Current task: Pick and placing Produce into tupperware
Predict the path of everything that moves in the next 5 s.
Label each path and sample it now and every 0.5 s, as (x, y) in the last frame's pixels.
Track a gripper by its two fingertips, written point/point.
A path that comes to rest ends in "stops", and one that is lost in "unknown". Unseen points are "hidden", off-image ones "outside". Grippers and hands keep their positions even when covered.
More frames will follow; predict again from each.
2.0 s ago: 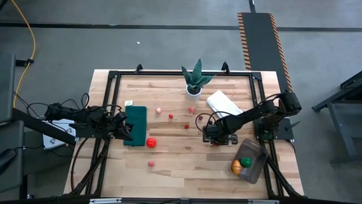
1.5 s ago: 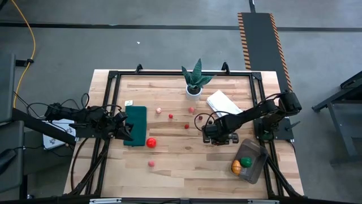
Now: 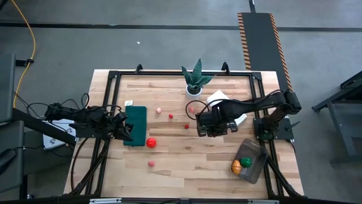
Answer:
robot's right gripper: (212, 136)/(216, 135) (216, 128)/(220, 127) (216, 123)/(221, 123) (220, 135)/(225, 134) (228, 148)/(233, 149) (236, 158)/(241, 158) (243, 158)/(248, 158) (249, 153)/(253, 153) (248, 152)/(252, 152) stops

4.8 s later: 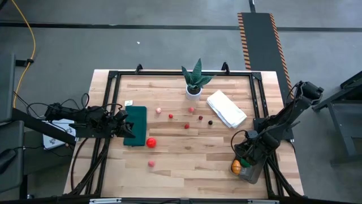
robot's right gripper: (246, 154)/(250, 154) (244, 150)/(248, 150) (244, 151)/(249, 151) (243, 151)/(249, 151) (244, 154)/(250, 154) (244, 152)/(250, 153) (253, 140)/(259, 140) (257, 136)/(264, 137) (249, 129)/(256, 130) (241, 124)/(248, 124) (233, 119)/(239, 119)

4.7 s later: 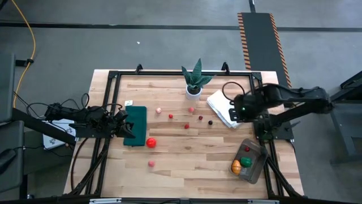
robot's left gripper: (135, 138)/(135, 138) (135, 138)/(135, 138) (135, 138)/(135, 138) (135, 138)/(135, 138) (135, 138)/(135, 138) (135, 137)/(135, 137) (135, 137)/(135, 137) (137, 134)/(137, 134) (143, 130)/(143, 130) stops
robot's right gripper: (237, 122)/(244, 122) (230, 118)/(236, 117) (221, 108)/(227, 106) (215, 107)/(220, 104) (211, 105)/(217, 103) (210, 109)/(215, 107) (212, 113)/(216, 111) (210, 119)/(215, 117) stops

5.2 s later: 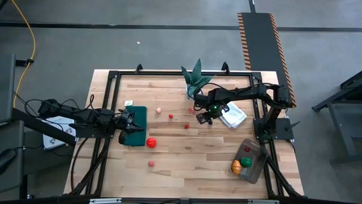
robot's right gripper: (209, 121)/(213, 119) (209, 121)/(213, 119) (209, 123)/(213, 121) (209, 124)/(212, 121) (210, 125)/(213, 121) (209, 124)/(212, 121) (210, 124)/(212, 122) (211, 123)/(213, 121) (211, 122)/(213, 120) (212, 120)/(215, 118) (216, 117)/(219, 116)

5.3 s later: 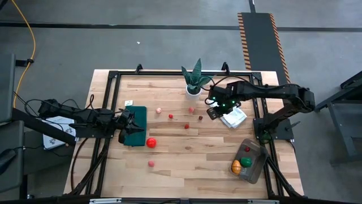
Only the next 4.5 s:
robot's right gripper: (217, 116)/(220, 114) (219, 119)/(222, 118) (220, 128)/(224, 126) (223, 137)/(227, 135) (227, 144)/(230, 142) (231, 151)/(235, 150) (237, 158)/(241, 157) (245, 165)/(248, 164) stops

